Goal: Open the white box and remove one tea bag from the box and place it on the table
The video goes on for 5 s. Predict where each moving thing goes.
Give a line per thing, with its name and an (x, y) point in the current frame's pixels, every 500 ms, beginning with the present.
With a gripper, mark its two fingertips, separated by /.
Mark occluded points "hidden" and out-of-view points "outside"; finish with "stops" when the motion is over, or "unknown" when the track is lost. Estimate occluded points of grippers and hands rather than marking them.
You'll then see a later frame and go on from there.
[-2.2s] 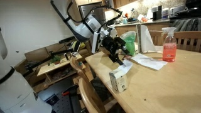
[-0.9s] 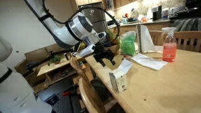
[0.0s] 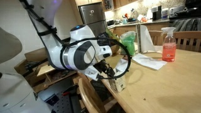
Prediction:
white tea box: (118, 79) (119, 78) (119, 79) (118, 79) (118, 79) (118, 79) (118, 79) (119, 79) (123, 80) stops
gripper: (112, 77)/(102, 73) (114, 76)/(104, 71) (121, 65)/(109, 63) (119, 62)/(109, 63) (123, 66)/(113, 67) (126, 72)/(116, 72) (127, 74)/(118, 74) (125, 74)/(123, 74) (123, 71)/(123, 72) (124, 72)/(123, 73) (123, 73)/(123, 73)

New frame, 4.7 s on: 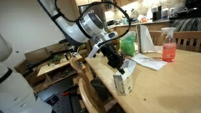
white tea box: (124, 81) (123, 81) (123, 81) (121, 77) (118, 74) (117, 73) (118, 73) (120, 75) (124, 77) (130, 82) (135, 86)
gripper: (123, 73)/(123, 73) (122, 74)/(122, 74) (122, 74)/(122, 74) (120, 71)/(120, 71) (118, 71)/(118, 71) (116, 70)/(115, 70) (116, 69)/(116, 69) (115, 67)/(114, 67) (115, 66)/(114, 66) (118, 68)/(118, 68) (124, 73)/(124, 73)

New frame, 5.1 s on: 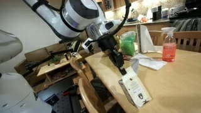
white tea box: (135, 87) (138, 88) (140, 90) (140, 86) (139, 77) (137, 73) (138, 74) (140, 73) (140, 70) (134, 66) (129, 64)
gripper: (125, 73)/(124, 73) (125, 77)/(125, 77) (127, 76)/(126, 76) (126, 74)/(126, 74) (127, 67)/(127, 67) (126, 64)/(126, 64) (126, 66)/(126, 66) (130, 67)/(130, 67) (129, 61)/(129, 61) (124, 55)/(124, 55) (121, 55)/(121, 55)

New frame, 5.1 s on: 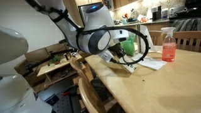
gripper: (120, 57)/(120, 57) (122, 61)/(122, 61) (125, 62)/(124, 60) (130, 63)/(124, 57) (121, 57)/(112, 53) (115, 51)/(107, 50) (124, 49)/(114, 50) (124, 49)/(114, 50) (124, 49)/(114, 50) (124, 50)/(114, 50) (126, 50)/(116, 51)

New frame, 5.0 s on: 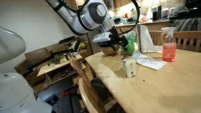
white tea box: (130, 67) (130, 67) (130, 67) (130, 67) (130, 67) (130, 67) (130, 67) (130, 67) (130, 66) (134, 64) (136, 62)
gripper: (126, 50)/(116, 51) (124, 49)/(114, 51) (128, 55)/(117, 56) (133, 59)/(122, 59) (133, 59)/(122, 58) (132, 61)/(122, 60) (132, 61)/(121, 60) (132, 61)/(122, 60) (131, 60)/(125, 59) (129, 60)/(128, 60) (130, 57)/(130, 57)

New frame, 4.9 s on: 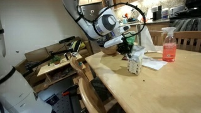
white tea box: (135, 63) (140, 59) (140, 60) (136, 63) (130, 67) (128, 67) stops
gripper: (131, 57)/(129, 58) (132, 56)/(131, 56) (131, 57)/(130, 57) (130, 58)/(129, 58) (133, 57)/(126, 59) (133, 57)/(122, 60) (133, 53)/(122, 57) (127, 47)/(118, 52) (126, 54)/(116, 58) (129, 61)/(119, 63) (128, 62)/(120, 63)

